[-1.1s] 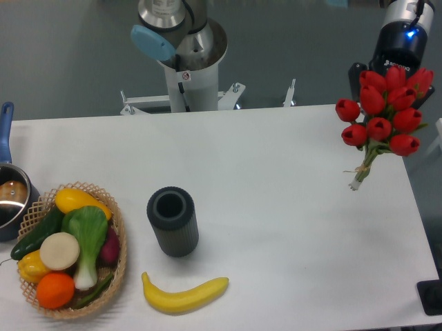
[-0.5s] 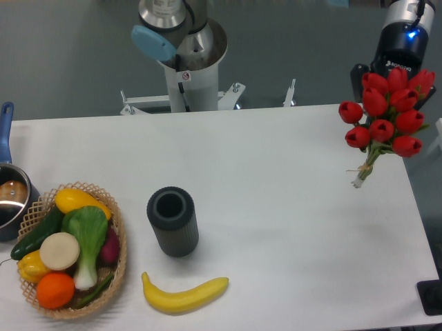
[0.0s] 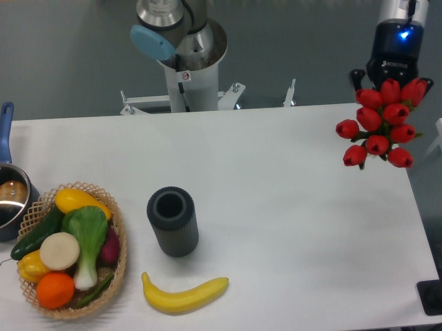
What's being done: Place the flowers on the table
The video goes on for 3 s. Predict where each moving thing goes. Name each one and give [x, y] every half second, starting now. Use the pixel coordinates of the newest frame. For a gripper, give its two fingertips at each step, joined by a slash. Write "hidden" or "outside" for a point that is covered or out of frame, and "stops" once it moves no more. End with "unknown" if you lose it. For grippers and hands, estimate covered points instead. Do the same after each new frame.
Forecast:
red tulip bouquet: [381, 123] [347, 159] [314, 233] [307, 244] [301, 255] stops
gripper: [391, 132]/[370, 129] [365, 152]/[345, 150] [333, 225]/[315, 218] [322, 241]/[306, 234] [319, 247]/[300, 238] [350, 237]/[310, 223] [414, 189]/[367, 179]

